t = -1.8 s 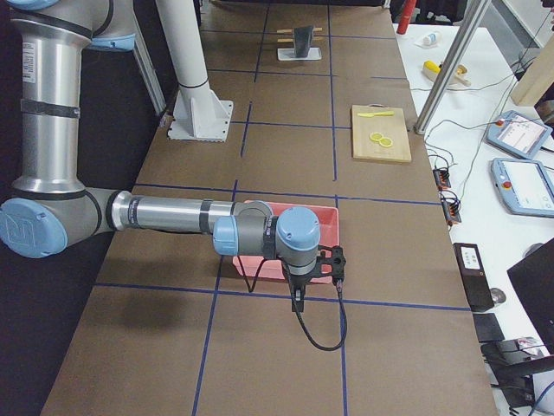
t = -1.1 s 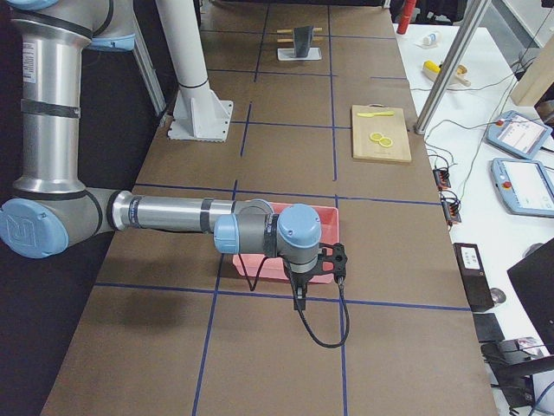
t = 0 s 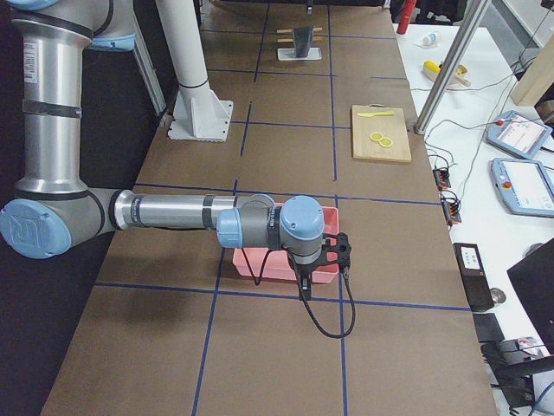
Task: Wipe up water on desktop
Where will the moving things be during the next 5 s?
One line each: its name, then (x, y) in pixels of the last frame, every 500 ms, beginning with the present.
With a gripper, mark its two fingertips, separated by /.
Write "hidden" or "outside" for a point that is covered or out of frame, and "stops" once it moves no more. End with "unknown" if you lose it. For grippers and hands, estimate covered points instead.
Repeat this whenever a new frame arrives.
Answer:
robot's left gripper: (307, 11)/(309, 14) (304, 20)/(304, 24) (305, 21)/(305, 26) (305, 22)/(305, 27) (305, 23)/(305, 27) stops

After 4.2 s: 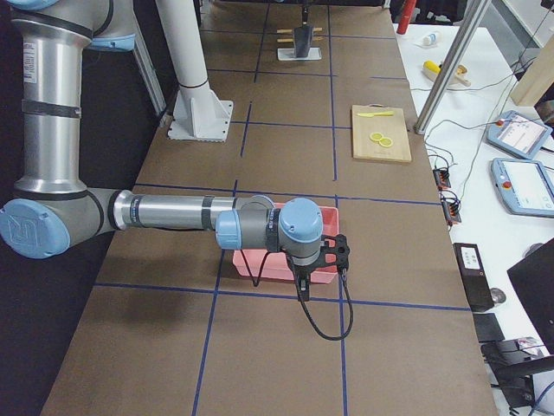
grey cloth: (303, 41) (303, 40) (305, 36) (310, 22) (315, 17) (320, 19) (325, 22) (323, 37) (322, 52) (317, 63) (311, 73)
robot's left gripper: (304, 27)/(303, 28) (303, 27)/(303, 28) (304, 25)/(304, 25) (311, 8)/(311, 8) outside outside (328, 5)/(328, 5) (327, 15)/(327, 15) (325, 36)/(325, 35) (326, 41)/(326, 41) (329, 48)/(330, 48)
robot's right gripper: (303, 261)/(304, 293) (303, 261)/(303, 292) (303, 259)/(304, 291) (306, 255)/(308, 287) (320, 236)/(324, 267) (335, 203)/(345, 231) (345, 151)/(354, 176) (334, 112)/(345, 132) (319, 100)/(330, 118) (304, 91)/(314, 107) (289, 87)/(300, 101)

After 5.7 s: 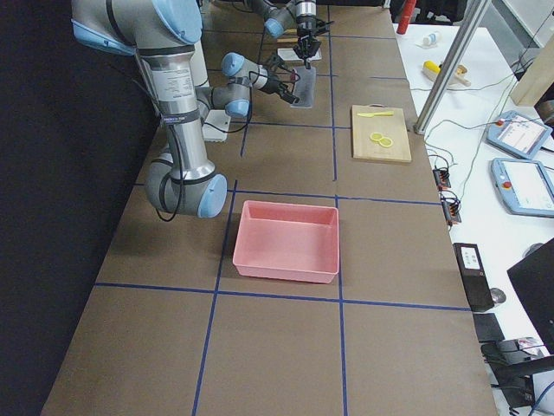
grey cloth: (303, 87) (300, 91) (298, 95) (297, 95) (296, 95) (295, 95) (296, 95) (297, 95) (298, 97) (301, 105) (306, 113)
robot's left gripper: (307, 70)/(308, 70) (302, 78)/(303, 78) (302, 78)/(302, 78) (301, 79)/(301, 79) (301, 79)/(301, 79) (299, 79)/(300, 79) (292, 78)/(305, 75) (291, 75)/(307, 71) (307, 48)/(321, 43) (327, 4)/outside outside
robot's right gripper: (288, 89)/(298, 100) (286, 86)/(297, 98) (286, 86)/(297, 97) (288, 87)/(296, 96) (292, 90)/(293, 91) (292, 90)/(293, 91) (292, 90)/(293, 91) (293, 90)/(293, 91) (293, 93)/(294, 93) (295, 97)/(296, 98) (303, 107)/(303, 108)

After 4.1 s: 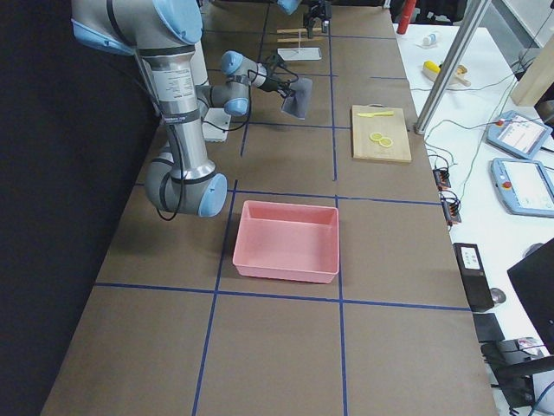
grey cloth: (298, 98) (302, 106) (307, 115) (306, 131) (299, 155) (293, 175) (292, 177) (291, 172) (290, 165) (288, 157) (306, 175)
robot's left gripper: (312, 38)/(325, 33) outside outside outside outside outside outside outside outside outside/(310, 2) outside/(310, 2)
robot's right gripper: (294, 93)/(294, 94) (297, 99)/(297, 100) (304, 109)/(304, 110) (307, 120)/(307, 121) (303, 142)/(304, 142) (295, 167)/(296, 168) (292, 171)/(293, 172) (289, 156)/(290, 156) (284, 146)/(284, 147) (289, 146)/(289, 147) (309, 169)/(309, 169)

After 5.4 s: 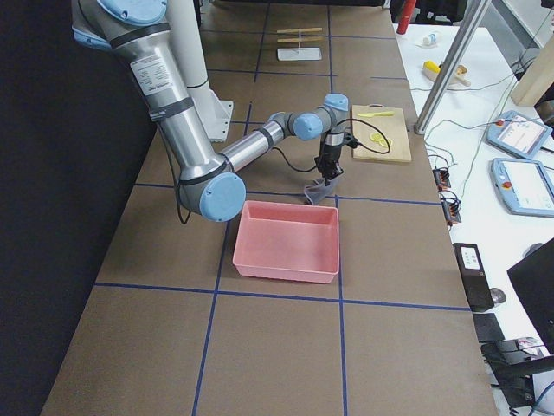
grey cloth: (319, 190) (303, 178) (286, 165) (273, 153) (272, 146) (288, 148) (303, 151) (306, 166) (295, 193) (287, 219) (288, 240)
robot's right gripper: (325, 185)/(326, 185) (320, 183)/(321, 183) (294, 161)/(294, 161) (271, 143)/(272, 143) (270, 138)/(271, 138) (291, 148)/(291, 149) (311, 148)/(311, 149) (308, 141)/(308, 142) (291, 178)/(292, 179) (290, 207)/(290, 208) (290, 210)/(293, 216)

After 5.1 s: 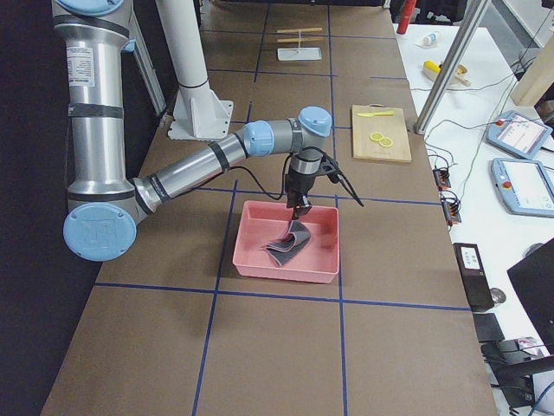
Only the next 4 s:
robot's right gripper: (290, 209)/(294, 218) (293, 200)/(301, 224) (309, 223)/(316, 250) (314, 245)/(319, 275) (306, 266)/(308, 297) (307, 276)/(306, 309) (312, 273)/(310, 306) stops

